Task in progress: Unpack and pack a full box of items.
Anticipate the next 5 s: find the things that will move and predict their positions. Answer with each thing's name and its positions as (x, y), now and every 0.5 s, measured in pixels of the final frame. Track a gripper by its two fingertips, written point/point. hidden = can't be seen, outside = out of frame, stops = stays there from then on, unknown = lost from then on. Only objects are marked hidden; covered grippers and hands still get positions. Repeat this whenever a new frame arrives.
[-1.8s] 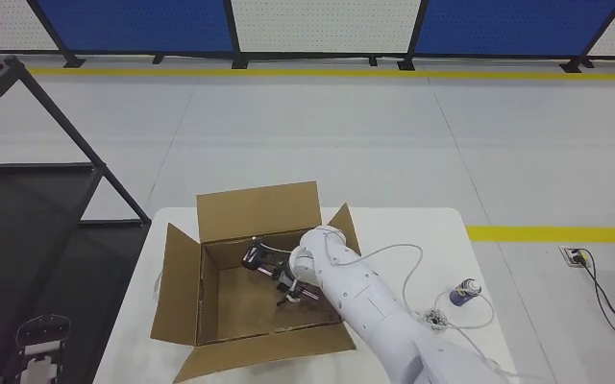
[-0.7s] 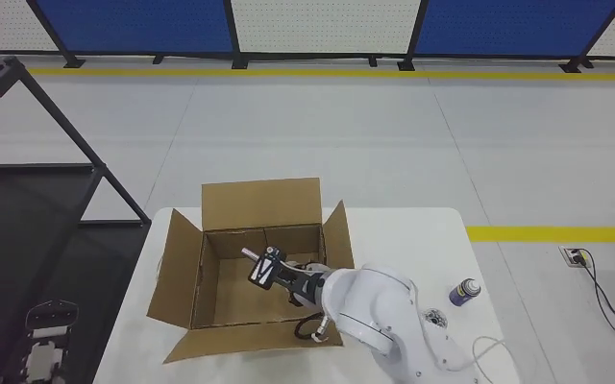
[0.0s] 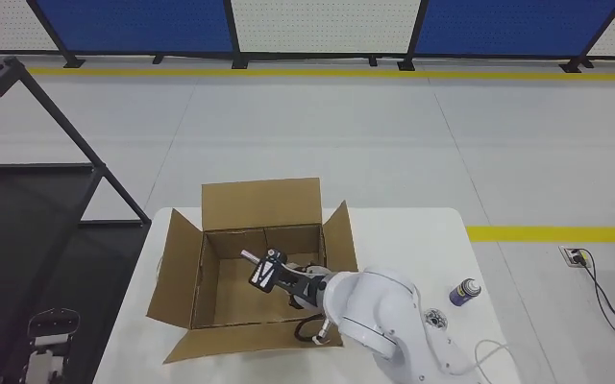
metal rod with black band: (284, 277) (329, 271) (374, 264) (409, 259) (401, 287) (397, 318) (395, 327) (394, 334) stops
robot's left gripper: (55, 309)/(39, 357) (74, 306)/(60, 355) (81, 295)/(66, 345) (41, 287)/(18, 348) (42, 288)/(17, 344) (52, 285)/(31, 339) (51, 286)/(32, 339) (43, 288)/(23, 343) (42, 289)/(22, 345) (42, 288)/(20, 345) (15, 288)/outside
robot's right gripper: (285, 279)/(286, 278) (284, 257)/(285, 255) (377, 238)/(378, 237) (404, 259)/(406, 258) (400, 285)/(401, 285) (391, 315)/(393, 315) (391, 327)/(392, 327) (390, 329)/(391, 329) (380, 331)/(401, 329) (381, 319)/(429, 311) (352, 302)/(396, 275)

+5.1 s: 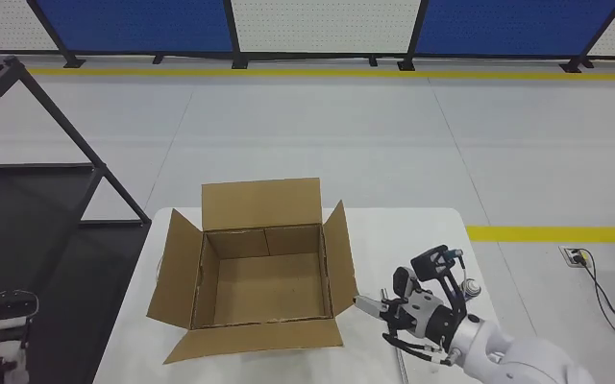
open cardboard box: (260, 273) (260, 273) (262, 273) (263, 274) (266, 274) (272, 273) stops
robot's left gripper: (10, 292)/outside outside (13, 311)/outside (12, 310)/outside (20, 307)/outside (30, 306)/(5, 350) (37, 305)/(15, 350) (4, 301)/outside (11, 293)/outside (13, 294)/outside (7, 296)/outside
robot's right gripper: (353, 301)/(397, 275) (350, 304)/(393, 277) (317, 236)/(369, 235) (333, 231)/(358, 234) (355, 235)/(355, 235) (368, 238)/(368, 239) (365, 243)/(380, 248) (382, 275)/(426, 272) (387, 344)/(432, 326) (366, 355)/(409, 321) (362, 340)/(406, 317)

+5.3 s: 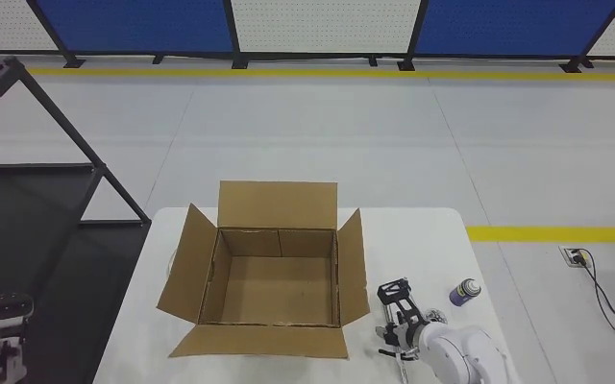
metal rod with black band: (394, 336) (394, 336) (395, 336) (396, 334) (408, 311) (415, 285) (414, 264) (357, 243) (287, 222) (266, 236) (264, 262)
robot's left gripper: (7, 296)/outside (4, 297)/outside outside outside outside (7, 294)/outside (24, 290)/outside (23, 295)/(1, 322) (5, 305)/outside stops
robot's right gripper: (373, 331)/(402, 320) (380, 330)/(400, 324) (380, 331)/(399, 325) (383, 330)/(397, 326) (398, 308)/(400, 308) (416, 256)/(417, 256) (411, 249)/(412, 249) (349, 235)/(351, 234) (268, 219)/(269, 217) (262, 231)/(263, 230) (254, 260)/(255, 259)

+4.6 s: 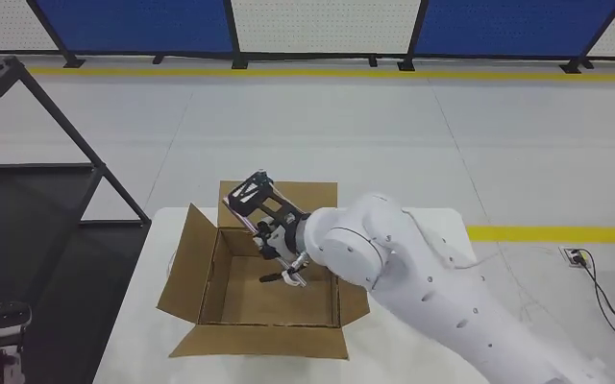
metal rod with black band: (264, 242) (263, 267) (269, 281) (281, 291) (287, 294) stops
robot's right gripper: (257, 238)/(258, 237) (256, 266)/(257, 265) (264, 279)/(265, 278) (276, 287)/(277, 286) (269, 297)/(289, 284) (266, 294)/(287, 281) (243, 252)/(272, 234) (230, 265)/(282, 226) (270, 270)/(329, 230) (265, 276)/(323, 231) (395, 278)/(459, 244)

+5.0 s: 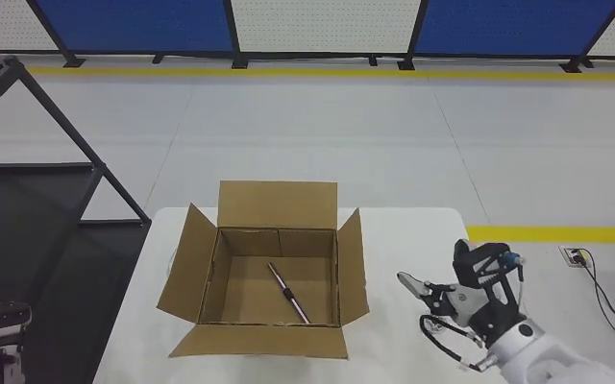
round silver metal hub: (433, 322) (433, 322) (433, 322) (432, 320) (415, 307) (374, 275) (333, 243) (306, 244) (279, 252) (283, 257) (283, 261)
robot's right gripper: (395, 278)/(459, 244) (419, 350)/(477, 331) (403, 334)/(457, 330) (411, 324)/(453, 326) (424, 311)/(448, 314) (435, 267)/(466, 262) (319, 251)/(349, 231) (311, 248)/(340, 228) (260, 265)/(281, 242) (278, 268)/(298, 253) (274, 273)/(294, 258)

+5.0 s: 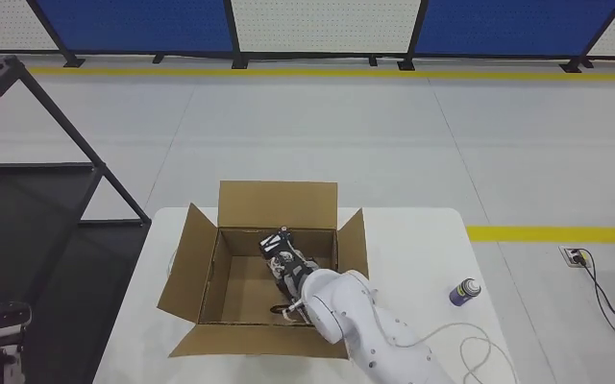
robot's right gripper: (274, 273)/(294, 258) (275, 267)/(294, 255) (275, 270)/(297, 256) (268, 275)/(307, 251) (278, 270)/(332, 237) (337, 237)/(405, 223) (360, 234)/(426, 231) (404, 245)/(469, 248) (454, 290)/(512, 303) (441, 292)/(493, 307) (458, 280)/(477, 285)

